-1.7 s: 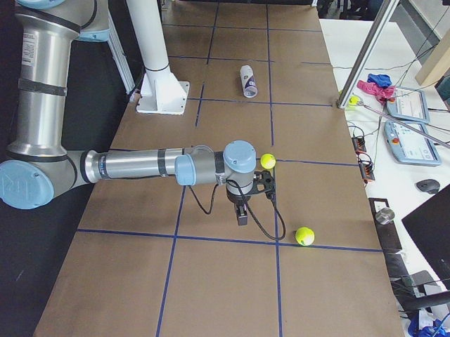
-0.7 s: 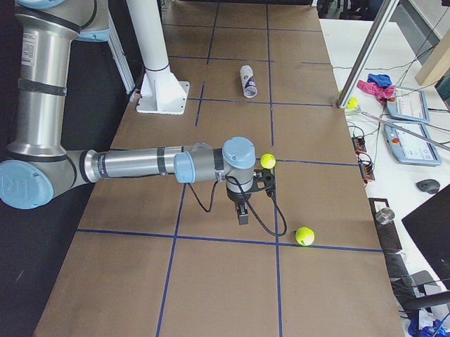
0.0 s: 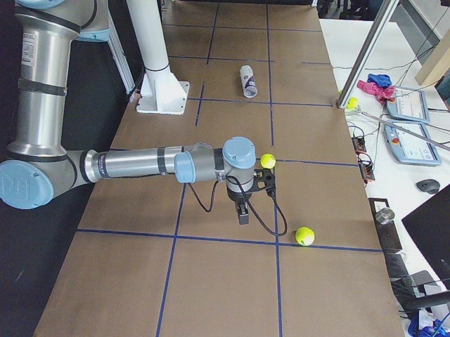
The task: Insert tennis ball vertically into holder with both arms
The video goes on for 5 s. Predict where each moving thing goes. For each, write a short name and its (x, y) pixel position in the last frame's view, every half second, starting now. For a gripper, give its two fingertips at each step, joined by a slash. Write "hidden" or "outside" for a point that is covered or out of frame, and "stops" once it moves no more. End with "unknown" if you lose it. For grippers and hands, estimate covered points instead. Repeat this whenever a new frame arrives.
robot's left gripper: outside/(251, 1) outside/(251, 3) (259, 7)/(253, 11) (264, 17)/(254, 20) (259, 38)/(246, 40) (253, 59)/(238, 62) (258, 72)/(243, 75) (258, 80)/(242, 82) (253, 85)/(238, 86) (256, 85)/(241, 87) (256, 87)/(242, 90)
robot's right gripper: (238, 198)/(243, 221) (238, 198)/(242, 221) (236, 194)/(241, 218) (236, 187)/(242, 210) (237, 184)/(244, 206) (237, 184)/(245, 206) (237, 184)/(245, 206) (237, 184)/(244, 206) stops

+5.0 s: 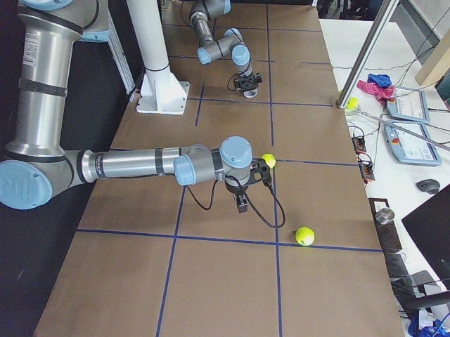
white tennis ball can: (248, 81) (248, 81) (248, 81) (248, 81) (251, 78) (255, 75) (258, 72) (252, 76) (247, 81) (243, 83) (241, 85)
robot's left gripper: (256, 87)/(242, 90) (257, 90)/(243, 93) (257, 90)/(243, 93) (257, 91)/(244, 94) (266, 84)/(256, 88) (272, 76)/(263, 81) (269, 66)/(260, 69) (260, 68)/(251, 72) (255, 72)/(246, 76) (251, 75)/(242, 79) (248, 77)/(238, 81)
robot's right gripper: (235, 185)/(241, 208) (235, 185)/(241, 208) (235, 185)/(241, 208) (235, 186)/(241, 208) (234, 185)/(241, 208) (234, 181)/(241, 203) (248, 167)/(257, 188) (267, 149)/(278, 166) (269, 143)/(279, 159) stops

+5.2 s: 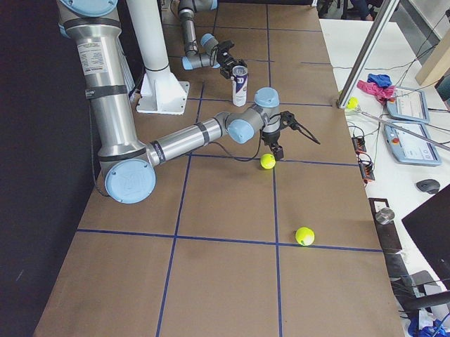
yellow tennis ball: (268, 161) (268, 161) (268, 161) (269, 152) (270, 143) (271, 133) (263, 113) (254, 92) (244, 70) hidden hidden
robot's right gripper: (267, 145)/(277, 160) (267, 146)/(277, 160) (266, 148)/(275, 161) (264, 154)/(273, 167) (264, 158)/(274, 171) (269, 139)/(275, 149) (254, 84)/(258, 95) (243, 61)/(245, 72) (241, 58)/(243, 69) (240, 55)/(243, 70) (242, 54)/(244, 69)

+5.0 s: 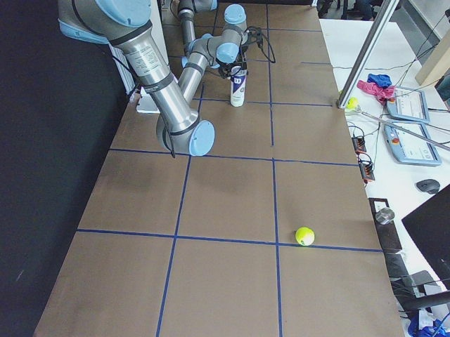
yellow tennis ball: (304, 236) (304, 236) (304, 236) (304, 236) (304, 236) (304, 235) (304, 234) (298, 209) (283, 148) (267, 87) (258, 77)
robot's right gripper: (243, 54)/(245, 70) (268, 89)/(272, 104) (301, 155)/(307, 170) (311, 207)/(318, 225) (307, 219)/(314, 237) (302, 222)/(309, 239) (302, 227)/(309, 241) (307, 220)/(313, 232) (304, 151)/(309, 161) (269, 80)/(268, 91) (250, 58)/(249, 68)

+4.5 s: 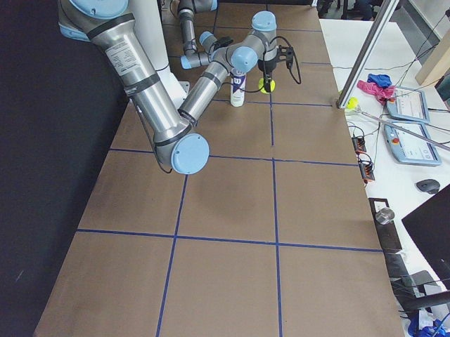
yellow tennis ball: (266, 85) (258, 77) (249, 68) (242, 62) hidden hidden hidden hidden hidden hidden hidden
robot's left gripper: (247, 72)/(234, 78) (247, 72)/(234, 79) (248, 72)/(234, 79) (248, 72)/(235, 79) (248, 72)/(234, 79) (248, 72)/(235, 78) (249, 59)/(235, 64) (264, 39)/(253, 46) (289, 30)/(282, 41) (296, 19)/(292, 29) (282, 2)/(280, 10)
robot's right gripper: (268, 79)/(267, 90) (250, 58)/(249, 68) (248, 57)/(246, 67) (244, 58)/(243, 69) (243, 59)/(241, 71) (245, 55)/(243, 70) (254, 55)/(251, 71) (269, 76)/(267, 92) (283, 108)/(284, 124) (295, 140)/(298, 158) (298, 164)/(298, 186)

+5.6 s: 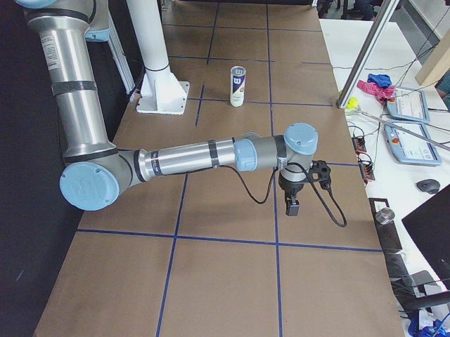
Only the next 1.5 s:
robot's right gripper: (285, 190)/(289, 213) (279, 200)/(282, 223) stops

